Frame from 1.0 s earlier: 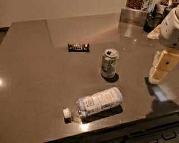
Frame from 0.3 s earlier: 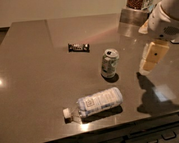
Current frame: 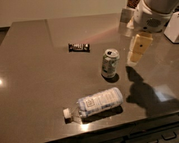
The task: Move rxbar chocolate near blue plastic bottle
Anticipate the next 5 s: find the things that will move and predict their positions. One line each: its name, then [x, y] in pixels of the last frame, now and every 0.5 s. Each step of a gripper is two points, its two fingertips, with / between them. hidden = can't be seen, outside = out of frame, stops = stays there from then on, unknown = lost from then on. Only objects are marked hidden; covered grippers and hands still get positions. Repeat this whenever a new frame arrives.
robot gripper: [131, 65]/[128, 26] [113, 55]/[112, 22] [97, 50]/[97, 22] [90, 52]/[91, 26] [83, 56]/[85, 31] [80, 57]/[82, 35] [80, 58]/[81, 37] [81, 55]/[82, 40] [81, 52]/[81, 46] [82, 53]/[81, 46] [83, 54]/[82, 47]

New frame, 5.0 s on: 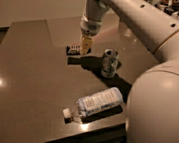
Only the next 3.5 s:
black rxbar chocolate bar: [79, 50] [76, 57] [72, 68] [73, 77] [74, 83] [75, 86] [76, 89] [78, 91]
robot gripper: [83, 54]/[82, 47] [81, 61]/[79, 52] [79, 70]/[75, 61] [80, 80]/[76, 70] [81, 86]/[76, 75] [82, 89]/[77, 78] [83, 93]/[77, 74] [83, 96]/[76, 68]

